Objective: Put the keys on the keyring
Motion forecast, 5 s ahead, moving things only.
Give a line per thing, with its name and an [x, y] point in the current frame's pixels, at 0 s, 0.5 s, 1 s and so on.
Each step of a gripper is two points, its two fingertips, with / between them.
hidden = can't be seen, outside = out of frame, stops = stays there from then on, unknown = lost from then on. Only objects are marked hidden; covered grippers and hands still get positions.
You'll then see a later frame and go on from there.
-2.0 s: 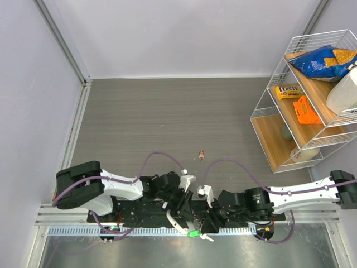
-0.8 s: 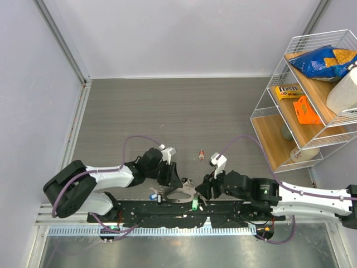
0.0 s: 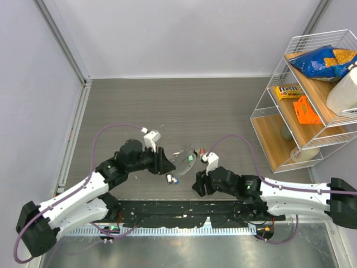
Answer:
large metal keyring with tagged keys: [184, 162] [182, 162] hidden hidden [191, 162] [201, 165] [207, 167] [207, 168] stops
robot's left gripper: [170, 165]/[175, 166] [163, 174]/[168, 175] [154, 168]/[159, 169] [151, 170]/[157, 171] [151, 170]/[156, 171] [152, 171]/[158, 172] [154, 172]/[160, 173] stops
robot's right gripper: [193, 187]/[202, 181] [178, 170]/[187, 165] [165, 170]/[173, 164] [167, 177]/[174, 172] [184, 174]/[185, 174] [213, 182]/[222, 179] [196, 161]/[208, 159] [183, 150]/[190, 148] [193, 184]/[198, 182] [203, 177]/[211, 175] [193, 161]/[201, 159]

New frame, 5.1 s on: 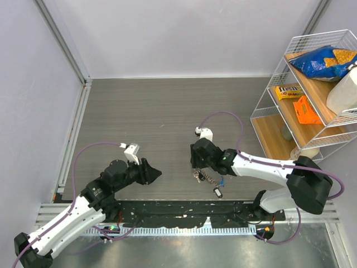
large metal keyring with tagged keys: [208, 171] [208, 171] [207, 171] [206, 171] [203, 171] [201, 171] [192, 173] [184, 179] [183, 178] [184, 180] [186, 181]
robot's left gripper: [155, 170]/[161, 171] [155, 170]/[161, 172] [155, 170]/[161, 172] [155, 171]/[161, 172] [154, 171]/[160, 173] [155, 170]/[161, 172] [163, 167]/[168, 172] [171, 164]/[173, 174] [178, 169]/[177, 178] [179, 172]/[179, 173] [178, 172]/[178, 172]
robot's right gripper: [192, 161]/[200, 160] [192, 161]/[199, 160] [192, 161]/[196, 160] [193, 161]/[194, 161] [194, 160]/[194, 160] [194, 159]/[194, 159] [191, 165]/[191, 165] [187, 170]/[187, 170] stops

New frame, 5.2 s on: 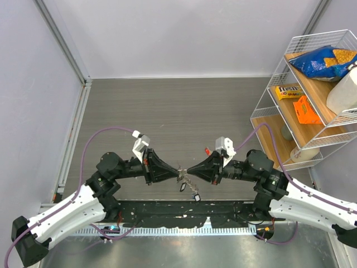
large metal keyring with tagged keys: [187, 181] [187, 180] [179, 187] [179, 193] [175, 201] [174, 205] [176, 205] [175, 204] [173, 203] [174, 201] [175, 193]
robot's left gripper: [178, 172]/[178, 172] [178, 173]/[178, 173] [176, 177]/[176, 177] [173, 183]/[173, 183] [169, 192]/[169, 193] [168, 194]/[168, 195] [168, 194]/[168, 195] [168, 194]/[168, 194] [165, 194]/[165, 194] [158, 196]/[158, 197] [165, 185]/[163, 191]
robot's right gripper: [188, 169]/[188, 169] [189, 167]/[189, 167] [186, 167]/[186, 167] [186, 180]/[186, 167] [184, 191]/[180, 176] [183, 199]/[176, 186] [178, 202]/[172, 192] [174, 201]/[173, 199] [173, 196]/[173, 196] [174, 190]/[174, 190] [171, 185]/[171, 185]

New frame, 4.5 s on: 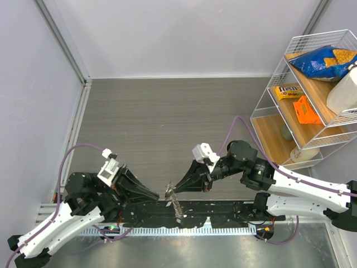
large metal keyring with tagged keys: [174, 201] [175, 192] [172, 189] [176, 187] [180, 184] [181, 182] [181, 192] [190, 183] [212, 177] [223, 167] [233, 164]
robot's left gripper: [158, 196]/[158, 197] [165, 184]/[163, 190] [167, 177]/[165, 186] [169, 177]/[169, 177] [170, 176]/[170, 177] [168, 174]/[168, 175] [169, 171]/[169, 172] [166, 152]/[170, 159] [184, 148]/[193, 157] [202, 146]/[211, 154] [206, 149]/[215, 155]
robot's right gripper: [174, 190]/[174, 189] [171, 185]/[171, 184] [172, 181]/[172, 180] [173, 177]/[173, 176] [175, 176]/[175, 176] [173, 173]/[173, 173] [174, 177]/[174, 177] [193, 179]/[193, 179] [212, 163]/[212, 163] [225, 153]/[225, 153] [239, 148]/[239, 148]

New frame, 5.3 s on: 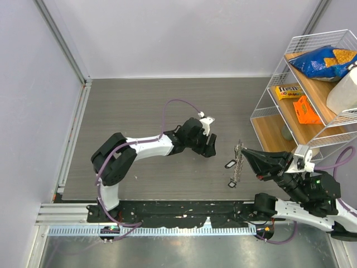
robot's left gripper: [206, 148]/[215, 153] [205, 151]/[213, 155] [206, 153]/[212, 156] [208, 153]/[213, 155] [211, 154]/[211, 154] [212, 157]/[212, 157] [209, 155]/[211, 157] [210, 152]/[215, 154] [208, 149]/[214, 152] [209, 150]/[214, 153] [210, 152]/[215, 155]

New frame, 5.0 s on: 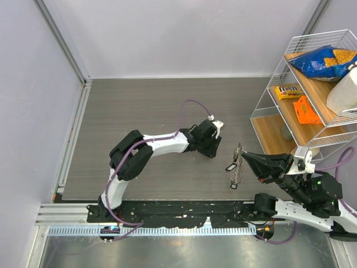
large metal keyring with tagged keys: [238, 165] [237, 165] [237, 166] [237, 166] [237, 166] [236, 167] [236, 168] [235, 168] [235, 169] [228, 179] [216, 191]
key with red tag: hidden hidden [213, 155] hidden hidden hidden hidden hidden [200, 164] [199, 166] [190, 177]
robot's left gripper: [210, 152]/[215, 155] [211, 153]/[216, 155] [212, 154]/[214, 155] [212, 154]/[216, 157] [211, 155]/[215, 158] [210, 156]/[214, 158] [211, 157]/[213, 159] [210, 158]/[210, 158] [203, 156]/[203, 156] [200, 159]/[200, 159] [189, 171]/[189, 171]
robot's right gripper: [241, 152]/[241, 152] [241, 153]/[241, 153] [241, 153]/[241, 153] [241, 153]/[241, 153] [240, 154]/[240, 154] [240, 154]/[240, 154] [239, 155]/[239, 155] [239, 155]/[239, 155] [238, 157]/[238, 157] [230, 171]/[230, 171] [216, 186]/[216, 186]

